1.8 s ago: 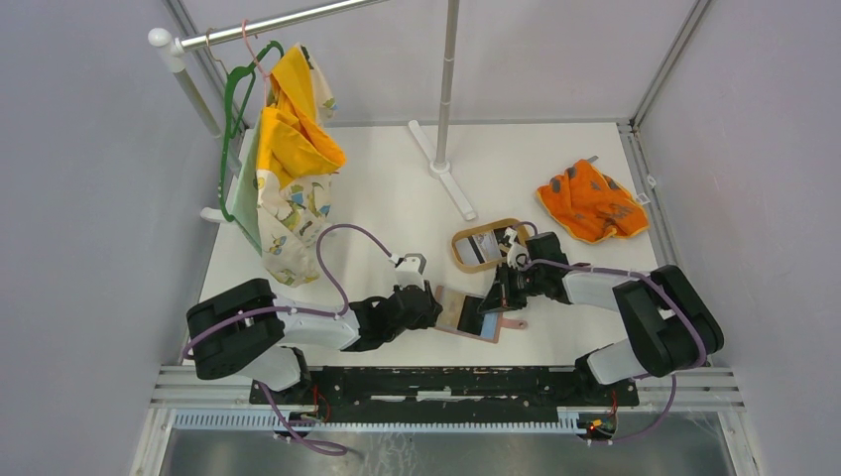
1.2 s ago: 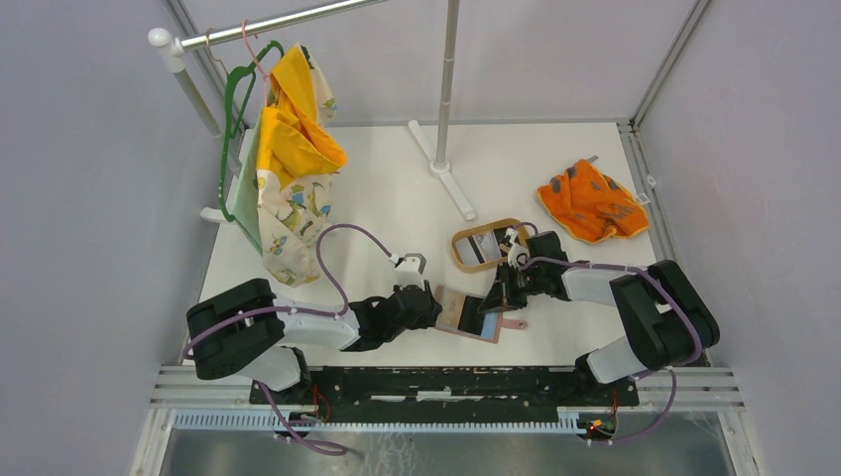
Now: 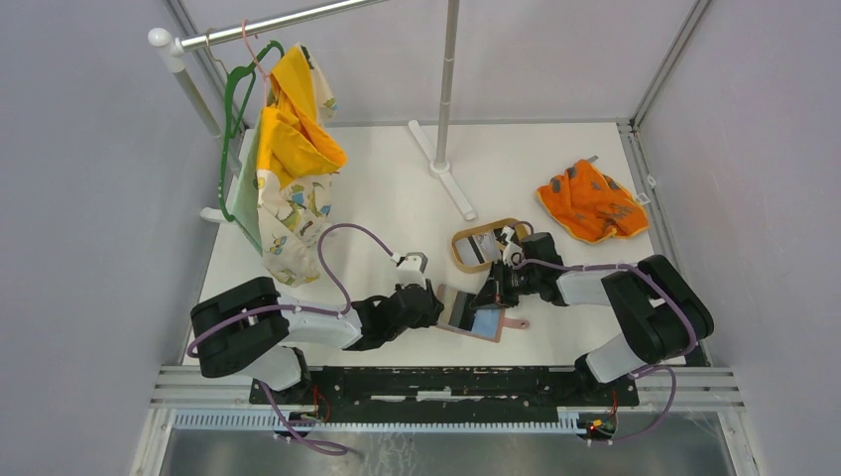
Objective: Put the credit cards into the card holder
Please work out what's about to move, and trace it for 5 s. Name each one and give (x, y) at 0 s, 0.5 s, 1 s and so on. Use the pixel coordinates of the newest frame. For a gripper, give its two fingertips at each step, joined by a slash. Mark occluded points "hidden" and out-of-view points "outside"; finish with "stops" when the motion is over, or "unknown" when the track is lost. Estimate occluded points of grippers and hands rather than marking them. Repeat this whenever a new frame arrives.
robot's left gripper: (439, 306)/(442, 307) (436, 309)/(444, 310) (424, 317)/(429, 317) (425, 312)/(428, 313) (435, 308)/(438, 309) (435, 311)/(440, 312) (419, 313)/(439, 316) (434, 318)/(455, 317) (451, 318)/(461, 317) (459, 314)/(459, 314) (420, 307)/(427, 306)
robot's right gripper: (471, 305)/(471, 305) (468, 299)/(478, 298) (478, 283)/(479, 282) (478, 310)/(478, 310) (473, 308)/(473, 308) (472, 302)/(472, 302) (476, 304)/(475, 302) (477, 308)/(476, 307) (476, 309)/(475, 308) (480, 310)/(479, 306) (485, 300)/(484, 292)

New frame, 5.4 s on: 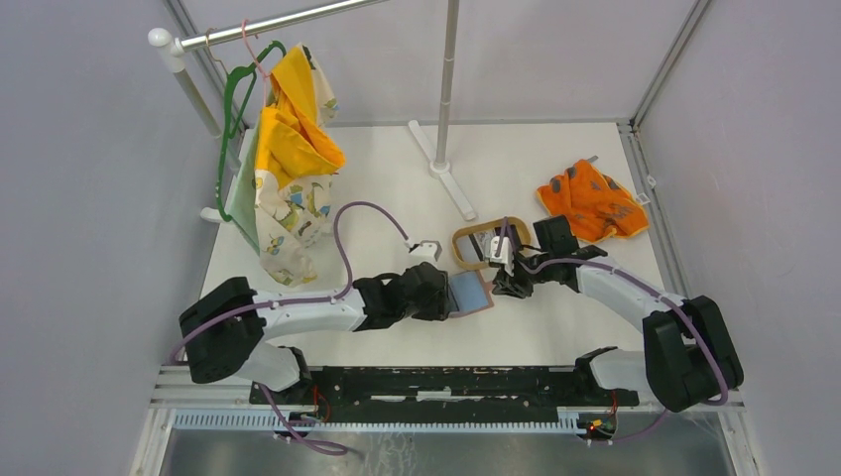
brown leather card holder: (463, 295) (481, 291) (489, 289) (490, 288) (488, 290) (475, 301) (461, 305) (461, 306) (461, 309) stops
robot's left gripper: (434, 304)/(450, 306) (472, 293)/(488, 296) (488, 295)/(497, 297) (490, 295)/(491, 295) (491, 295)/(492, 296) (480, 306)/(480, 306) (456, 306)/(459, 306) (443, 290)/(447, 291) (444, 300)/(448, 300) (439, 316)/(445, 317) (455, 309)/(456, 309)
robot's right gripper: (492, 291)/(493, 283) (499, 284)/(500, 278) (514, 268)/(519, 259) (517, 271)/(524, 262) (511, 276)/(511, 276) (479, 288)/(479, 288) (476, 292)/(476, 292) (475, 290)/(475, 290) (466, 299)/(466, 299) (464, 300)/(463, 297) (467, 302)/(465, 293)

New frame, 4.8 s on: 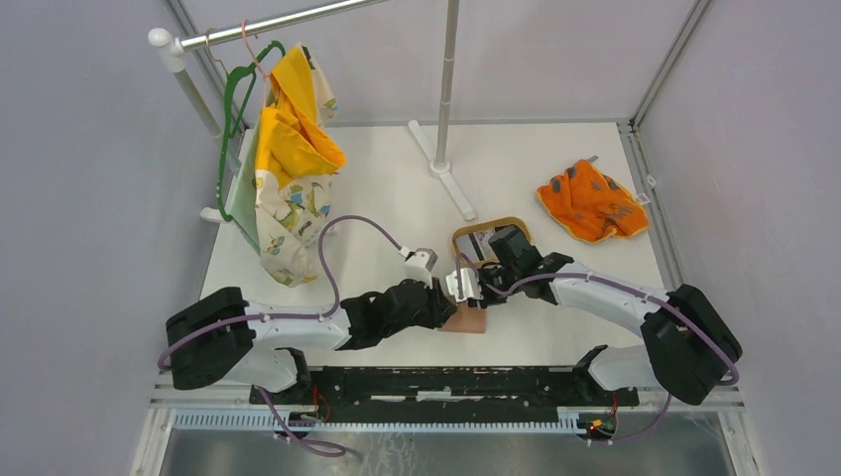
robot's right gripper: (468, 301)/(466, 293) (466, 297)/(464, 286) (468, 292)/(465, 275) (464, 295)/(463, 282) (462, 289)/(461, 283) (462, 287)/(461, 282) (462, 285)/(462, 283) (463, 285)/(463, 285) (464, 301)/(464, 301) stops

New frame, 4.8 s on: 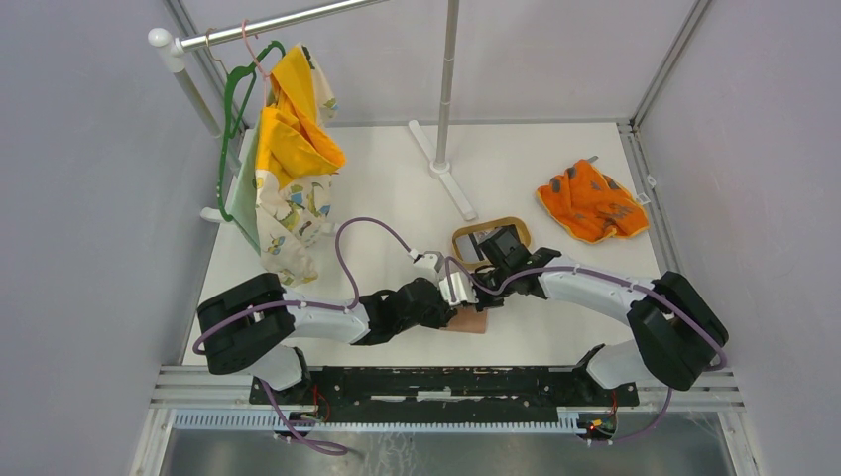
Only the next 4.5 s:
robot's left gripper: (455, 310)/(455, 310) (456, 310)/(456, 310) (456, 311)/(456, 311) (456, 310)/(456, 310) (460, 305)/(460, 305) (461, 307)/(461, 307) (463, 306)/(463, 306) (462, 307)/(462, 307) (450, 297)/(452, 297) (426, 276)/(453, 284)
robot's right gripper: (466, 305)/(466, 305) (465, 306)/(465, 306) (466, 309)/(466, 309) (466, 312)/(466, 312) (465, 312)/(465, 312) (465, 312)/(465, 312) (465, 312)/(465, 312) (465, 313)/(465, 313) (475, 314)/(465, 296) (506, 253)/(523, 216)

